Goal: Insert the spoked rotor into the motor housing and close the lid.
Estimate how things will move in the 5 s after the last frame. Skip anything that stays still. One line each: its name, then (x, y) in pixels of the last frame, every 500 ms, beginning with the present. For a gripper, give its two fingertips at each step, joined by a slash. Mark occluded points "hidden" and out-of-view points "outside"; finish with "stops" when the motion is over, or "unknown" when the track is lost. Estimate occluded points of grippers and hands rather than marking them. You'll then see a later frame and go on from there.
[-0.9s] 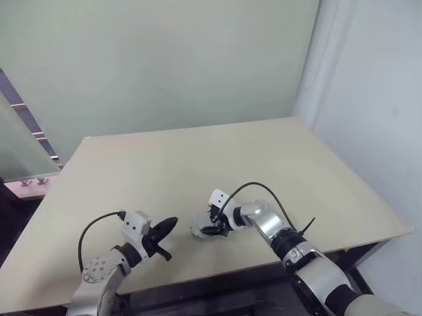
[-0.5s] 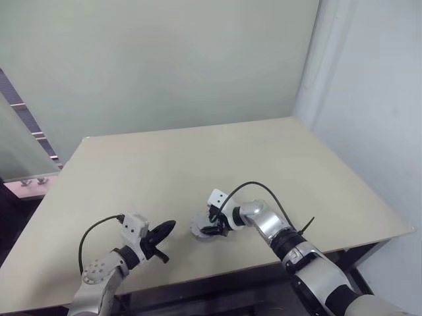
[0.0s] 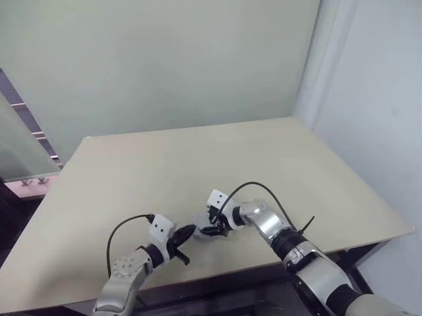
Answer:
grey round motor housing: (206, 226) (210, 226) (212, 225) (213, 225) (213, 225) (212, 225) (209, 225) (207, 226) (205, 226) (195, 218) (191, 214)
left gripper: (193, 225)/(196, 227) (194, 226)/(196, 228) (196, 225)/(198, 227) (198, 223)/(200, 226) (200, 222)/(202, 225) (199, 222)/(201, 225) (195, 222)/(198, 225) (188, 221)/(195, 225) (177, 213)/(181, 216) (174, 211)/(176, 214) (181, 207)/(180, 218)
right gripper: (200, 230)/(206, 217) (204, 230)/(210, 217) (210, 220)/(214, 212) (216, 210)/(218, 208) (221, 212)/(223, 215) (218, 217)/(222, 221) (217, 219)/(221, 225) (216, 219)/(219, 224) (215, 220)/(217, 225) (207, 213)/(210, 218) (203, 210)/(206, 215)

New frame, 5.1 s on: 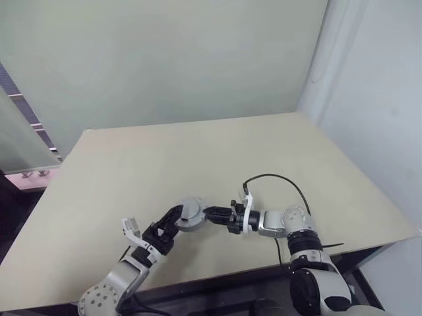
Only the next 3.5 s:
grey round motor housing: (191, 214) (189, 213) (191, 209) (192, 208) (159, 199) (140, 209) (132, 215) (136, 214)
left gripper: (182, 205)/(181, 219) (192, 206)/(189, 217) (190, 203)/(189, 212) (189, 202)/(189, 211) (163, 194)/(160, 202) (146, 204)/(140, 210) (136, 206)/(130, 214) (130, 196)/(157, 200)
right gripper: (203, 210)/(206, 215) (203, 209)/(206, 215) (204, 207)/(207, 212) (204, 199)/(208, 204) (198, 218)/(210, 201) (199, 223)/(213, 199) (201, 224)/(214, 201) (214, 216)/(228, 196)

